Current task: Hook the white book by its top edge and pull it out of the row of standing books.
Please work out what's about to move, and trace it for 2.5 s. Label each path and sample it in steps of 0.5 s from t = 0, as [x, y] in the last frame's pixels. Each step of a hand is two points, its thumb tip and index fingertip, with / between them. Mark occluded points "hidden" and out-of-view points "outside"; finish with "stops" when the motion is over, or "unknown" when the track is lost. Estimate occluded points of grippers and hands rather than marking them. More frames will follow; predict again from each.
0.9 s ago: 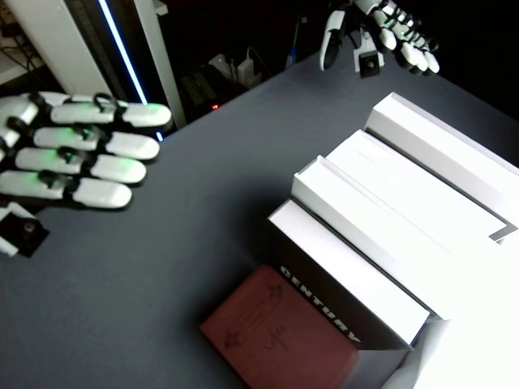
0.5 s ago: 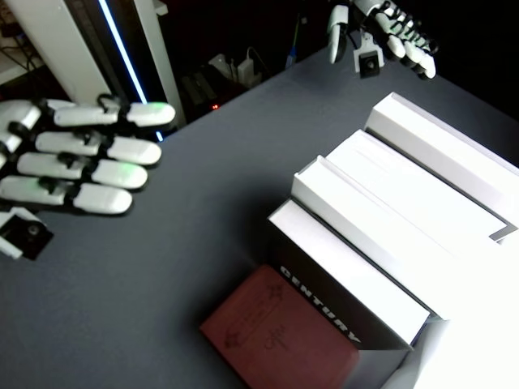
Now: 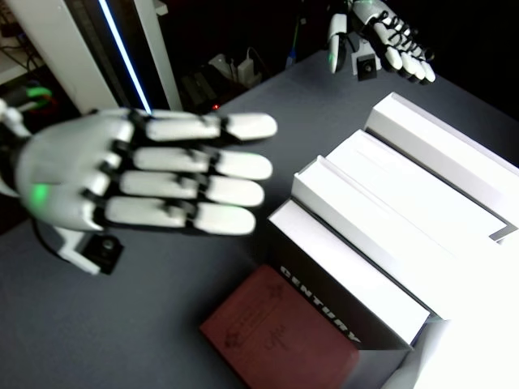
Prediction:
white book: [365, 242] [364, 242] [353, 236] [313, 198] [279, 183] [264, 194]
left robot hand: [196, 119]/[275, 126] [250, 144]/[327, 158] [250, 146]/[303, 171] [202, 116]/[254, 134] [170, 104]/[218, 124] [165, 114]/[208, 142]
right robot hand: [333, 71]/[398, 67] [333, 71]/[396, 71] [334, 72]/[397, 72] [338, 66]/[403, 63] [341, 61]/[408, 56] [341, 60]/[409, 53]

